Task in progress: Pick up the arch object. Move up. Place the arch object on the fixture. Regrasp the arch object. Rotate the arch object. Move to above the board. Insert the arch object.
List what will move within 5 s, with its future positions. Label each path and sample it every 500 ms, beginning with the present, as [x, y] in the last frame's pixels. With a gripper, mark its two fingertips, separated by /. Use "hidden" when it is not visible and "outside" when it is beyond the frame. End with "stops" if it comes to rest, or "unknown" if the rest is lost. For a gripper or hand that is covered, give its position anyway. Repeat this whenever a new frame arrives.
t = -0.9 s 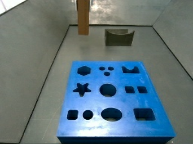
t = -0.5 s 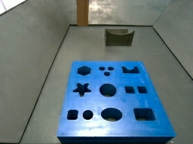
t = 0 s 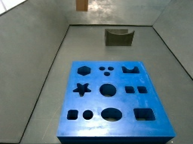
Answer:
brown arch block: [82, 5] [83, 3] [85, 2] [90, 5] [94, 6] [101, 8] [111, 12] [121, 17] [133, 20] [142, 24] [147, 30]
gripper: outside outside outside outside outside outside outside outside outside [157, 11]/[139, 11] [160, 25]/[143, 24]

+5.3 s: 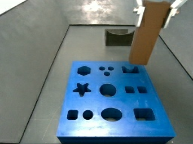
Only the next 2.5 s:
brown arch block: [147, 33] [141, 39] [139, 42] [139, 42] [139, 44] [138, 46]
gripper: [159, 28]/[142, 27] [151, 34]/[136, 33] [149, 38]/[134, 37] [150, 38]/[135, 37] [150, 40]/[135, 39] [148, 45]/[133, 44]

